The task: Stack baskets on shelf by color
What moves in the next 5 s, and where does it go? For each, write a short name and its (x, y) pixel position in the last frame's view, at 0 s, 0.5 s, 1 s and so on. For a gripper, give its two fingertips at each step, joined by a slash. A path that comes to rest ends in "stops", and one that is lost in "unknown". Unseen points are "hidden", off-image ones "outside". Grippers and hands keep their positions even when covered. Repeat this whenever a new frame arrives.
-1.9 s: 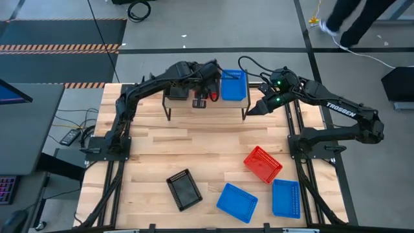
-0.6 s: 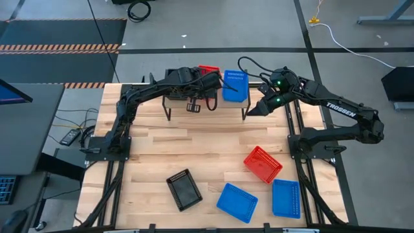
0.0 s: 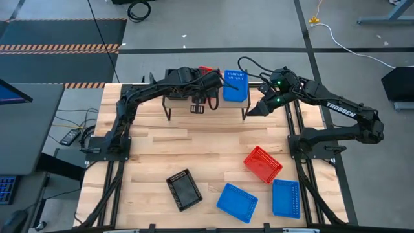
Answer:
robot's left gripper: (202, 89)/(202, 96) (204, 89)/(204, 98) (203, 92)/(203, 100) (204, 98)/(205, 101) (206, 98)/(207, 99) (207, 98)/(207, 99) (206, 97)/(207, 100) (206, 91)/(207, 98) (219, 103)/(221, 110) (243, 118)/(248, 124) (241, 133)/(246, 140)
robot's right gripper: (247, 115)/(249, 113) (247, 116)/(249, 114) (247, 116)/(249, 115) (247, 116)/(249, 114) (247, 116)/(249, 114) (247, 116)/(249, 114) (247, 116)/(249, 114) (245, 114)/(246, 112) (253, 130)/(253, 127) (272, 157)/(271, 151) (288, 175)/(287, 167)

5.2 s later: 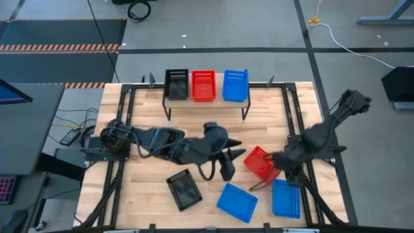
blue plastic basket: (286, 199) (289, 192) (288, 192) (287, 192) (287, 192) (287, 193) (286, 193) (279, 181) (250, 129) (235, 91) (234, 71)
robot's left gripper: (241, 143)/(245, 150) (239, 154)/(243, 162) (240, 146)/(243, 153) (241, 141)/(244, 147) (240, 141)/(244, 148) (240, 141)/(244, 147) (240, 140)/(244, 146) (244, 141)/(247, 147) (251, 145)/(253, 152) (249, 146)/(251, 153) (249, 141)/(251, 147)
robot's right gripper: (289, 182)/(288, 173) (286, 188)/(286, 180) (288, 193)/(288, 185) (292, 174)/(292, 166) (288, 180)/(287, 171) (288, 184)/(288, 176) (293, 188)/(293, 188) (278, 164)/(278, 164) (256, 116)/(256, 115) (241, 76)/(241, 76) (240, 58)/(240, 58)

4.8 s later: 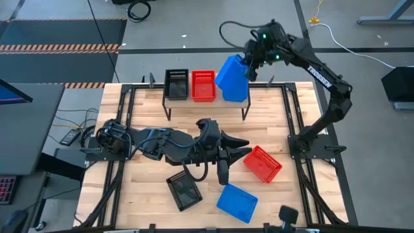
blue plastic basket: (233, 75) (236, 66) (241, 70) (243, 73) (237, 79) stops
robot's left gripper: (249, 142)/(252, 149) (248, 137)/(251, 143) (249, 130)/(252, 136) (249, 129)/(252, 134) (249, 130)/(252, 136) (249, 133)/(252, 139) (249, 133)/(252, 139) (245, 105)/(249, 110) (226, 62)/(230, 66) (226, 55)/(227, 59) (220, 55)/(221, 60)
robot's right gripper: (240, 63)/(240, 63) (242, 56)/(243, 56) (246, 59)/(246, 59) (248, 62)/(248, 62) (246, 64)/(247, 61) (245, 66)/(247, 61) (242, 75)/(244, 70) (243, 77)/(246, 74) (249, 70)/(253, 68) (241, 68)/(246, 68) (239, 70)/(244, 69)

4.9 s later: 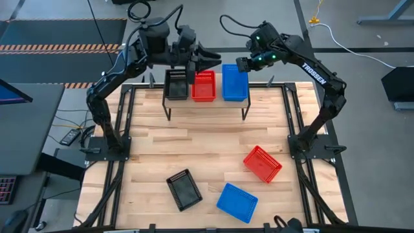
robot's left gripper: (221, 57)/(221, 62) (216, 51)/(217, 55) (215, 55)/(216, 59) (216, 56)/(217, 61) (217, 58)/(218, 63) (218, 59)/(218, 64) (218, 59)/(218, 64) (218, 59)/(218, 64) (217, 61)/(218, 65) (215, 67)/(216, 71) (215, 71)/(216, 75)
robot's right gripper: (239, 69)/(244, 69) (241, 65)/(246, 64) (244, 73)/(250, 72) (242, 76)/(247, 75) (243, 76)/(245, 75) (243, 74)/(243, 74) (245, 74)/(246, 74) (244, 77)/(245, 78) (244, 71)/(248, 72) (251, 84)/(256, 83) (251, 91)/(256, 90)

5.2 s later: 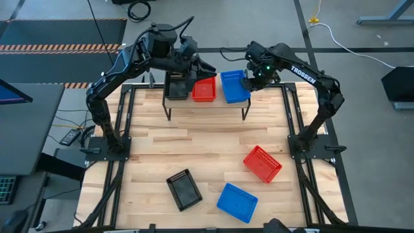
robot's left gripper: (215, 71)/(216, 75) (217, 74)/(217, 79) (217, 76)/(217, 81) (207, 96)/(207, 100) (198, 119)/(200, 124) (196, 159)/(198, 165) (198, 188)/(200, 194) (190, 201)/(193, 209) (187, 207)/(191, 216) (190, 199)/(194, 207) (190, 196)/(193, 205)
robot's right gripper: (250, 92)/(255, 91) (247, 92)/(252, 92) (247, 93)/(252, 93) (254, 107)/(258, 104) (260, 138)/(259, 133) (285, 163)/(282, 158) (286, 167)/(281, 162) (286, 180)/(281, 173) (284, 182)/(277, 171) stops

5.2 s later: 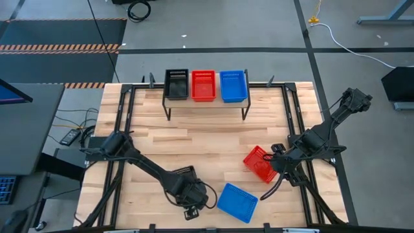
black plastic basket: (186, 186) (178, 146) (169, 106) (173, 84) (177, 81) (176, 81) (176, 82) stops
robot's left gripper: (192, 200)/(192, 202) (177, 172)/(177, 172) (175, 124)/(175, 124) (173, 99)/(173, 99) (179, 89)/(179, 89) (179, 87)/(179, 87) (177, 94)/(177, 94) (178, 97)/(178, 99) (180, 87)/(181, 94) (178, 90)/(179, 97) (182, 95)/(183, 101)
robot's right gripper: (281, 180)/(275, 169) (277, 176)/(272, 165) (274, 174)/(270, 163) (269, 169)/(268, 158) (269, 169)/(269, 159) (270, 171)/(270, 161) (269, 169)/(270, 159) (269, 169)/(269, 159) (271, 168)/(271, 158) stops

